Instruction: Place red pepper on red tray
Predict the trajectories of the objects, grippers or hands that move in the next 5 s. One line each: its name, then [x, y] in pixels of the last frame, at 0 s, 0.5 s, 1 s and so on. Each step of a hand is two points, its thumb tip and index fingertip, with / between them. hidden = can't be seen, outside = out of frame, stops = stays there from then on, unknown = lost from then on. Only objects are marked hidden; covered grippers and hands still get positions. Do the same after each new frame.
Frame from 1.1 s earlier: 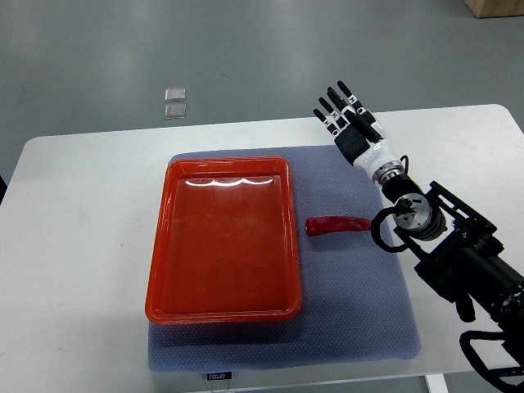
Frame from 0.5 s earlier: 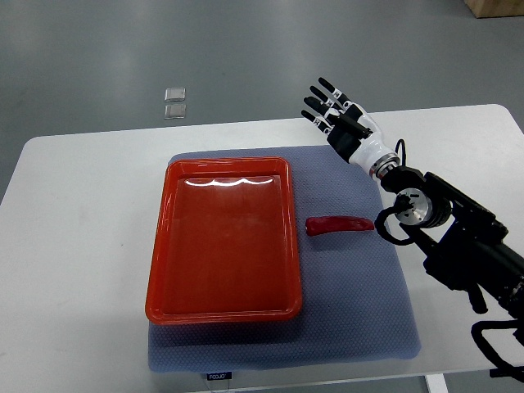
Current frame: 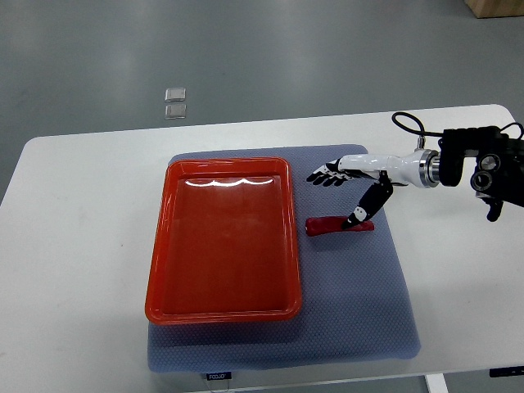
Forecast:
red pepper: [338, 225] [338, 225] [338, 225] [339, 222] [329, 207] [274, 192] [219, 178] [245, 199] [247, 200] [246, 201] [247, 207]
black and white robot hand: [344, 226]/[308, 179] [341, 241]/[311, 192] [335, 241]/[310, 196] [332, 238]/[311, 209] [325, 220]/[306, 203] [272, 205]/[253, 189] [219, 190]/[201, 176] [239, 210]/[225, 197] [239, 210]/[226, 197] [231, 199]/[216, 179] [244, 144]/[230, 110]

